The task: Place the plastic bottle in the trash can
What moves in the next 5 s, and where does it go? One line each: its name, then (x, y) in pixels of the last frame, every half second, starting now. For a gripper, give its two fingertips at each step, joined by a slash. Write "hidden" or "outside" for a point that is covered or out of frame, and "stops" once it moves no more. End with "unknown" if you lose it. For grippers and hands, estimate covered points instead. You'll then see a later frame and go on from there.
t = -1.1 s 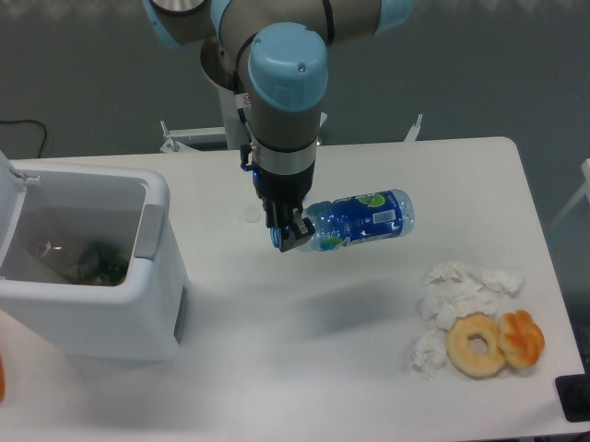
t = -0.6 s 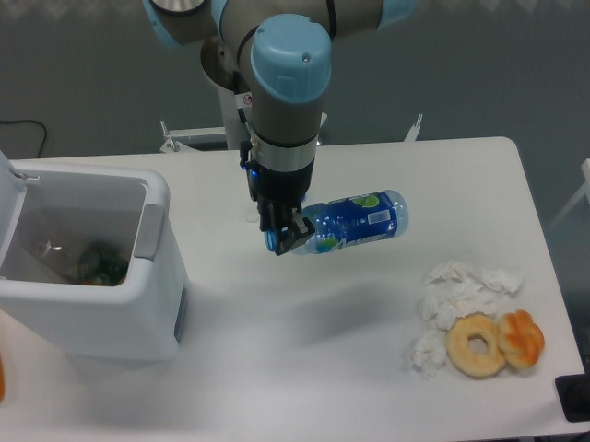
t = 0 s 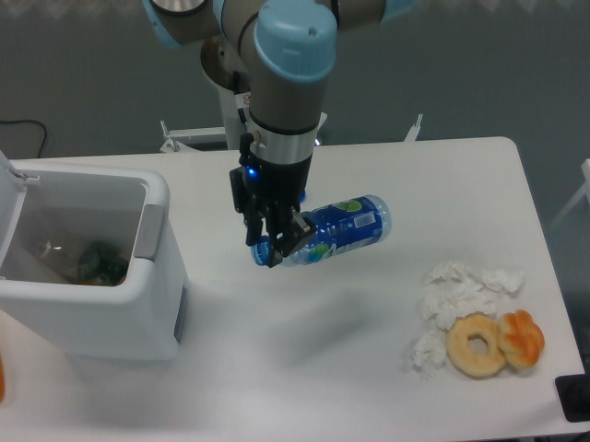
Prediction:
blue-labeled plastic bottle: (330, 231) (284, 236) (221, 220) (162, 188) (109, 172) (63, 181) (54, 196) (54, 205) (64, 226) (86, 265) (70, 286)
gripper: (266, 256)/(264, 254) (227, 261)/(225, 259) (174, 234)/(171, 233) (113, 173)/(109, 171) (40, 141)/(36, 139) outside outside outside outside (34, 237)/outside (78, 225)/(21, 163)

